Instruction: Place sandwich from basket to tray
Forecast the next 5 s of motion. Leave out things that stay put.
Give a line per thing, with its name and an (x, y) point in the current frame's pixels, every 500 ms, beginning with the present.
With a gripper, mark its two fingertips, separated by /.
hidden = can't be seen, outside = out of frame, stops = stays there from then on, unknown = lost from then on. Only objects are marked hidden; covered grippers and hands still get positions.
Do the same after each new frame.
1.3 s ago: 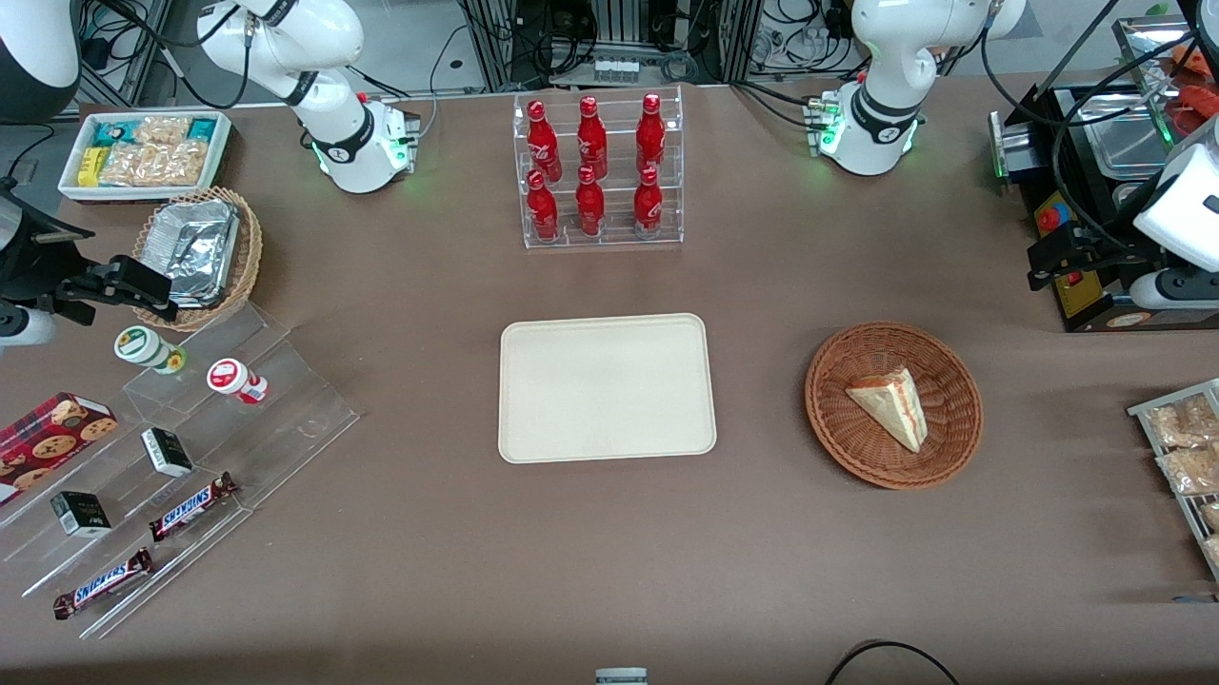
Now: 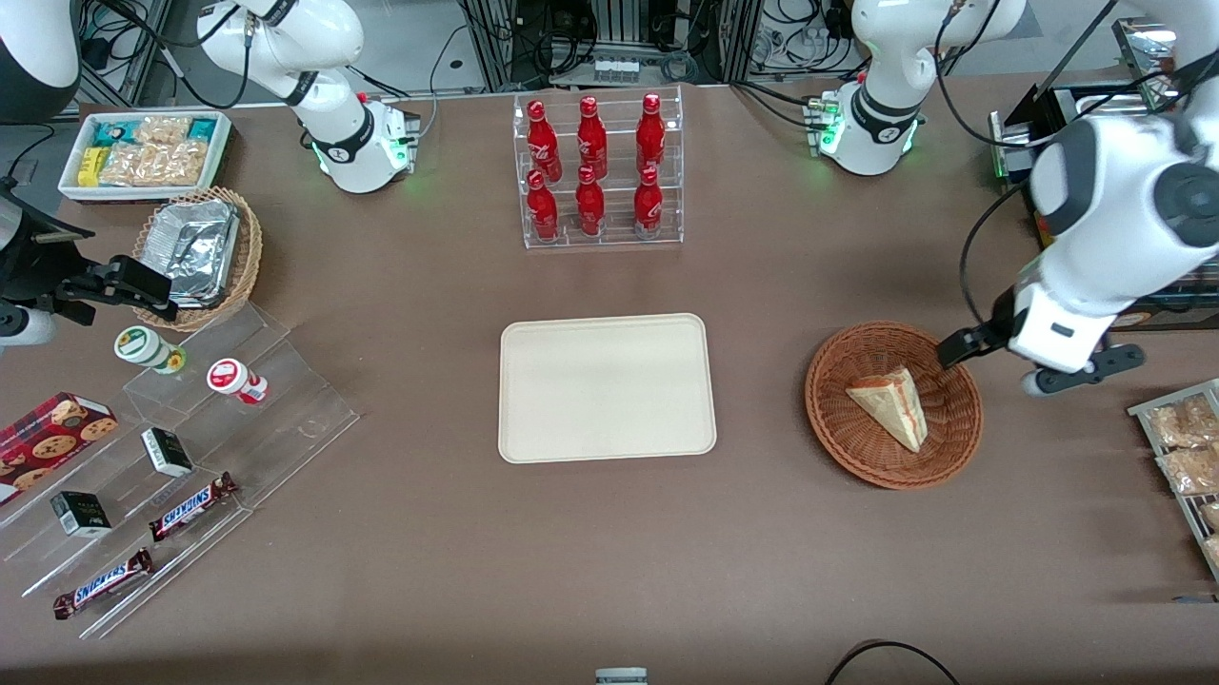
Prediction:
triangular sandwich: (891, 405) (891, 405) (891, 405) (891, 405) (881, 403) (799, 394) (683, 382) (626, 377) (607, 378) stops
gripper: (943, 365)/(1000, 346) (900, 389)/(942, 361) (882, 397)/(922, 370) (877, 403)/(906, 383) (889, 396)/(903, 388) (776, 369)/(787, 366) (665, 350)/(674, 349) (619, 353)/(627, 353) (600, 358)/(608, 358) (597, 361)/(613, 361) (584, 352)/(637, 351)

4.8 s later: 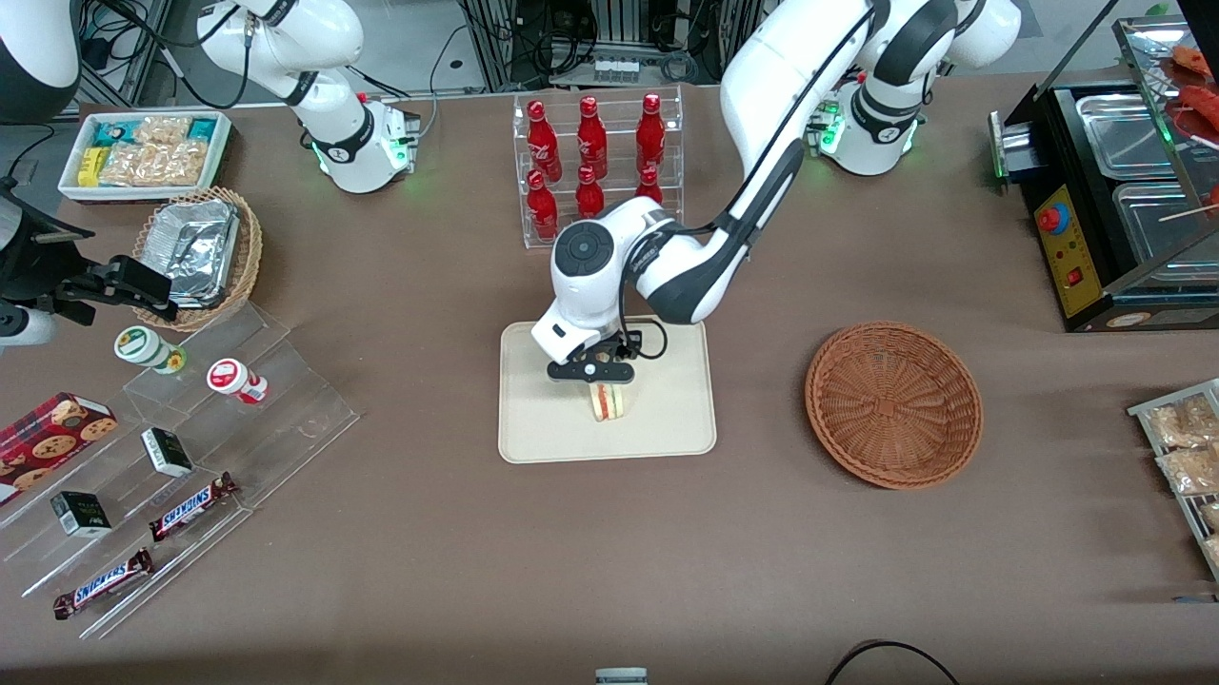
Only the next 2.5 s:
gripper: (582, 362)/(619, 362) (628, 343)/(689, 335) (784, 340)/(853, 327) (959, 298)/(1036, 287) (1036, 276)/(1114, 264) (1041, 270)/(1121, 259)

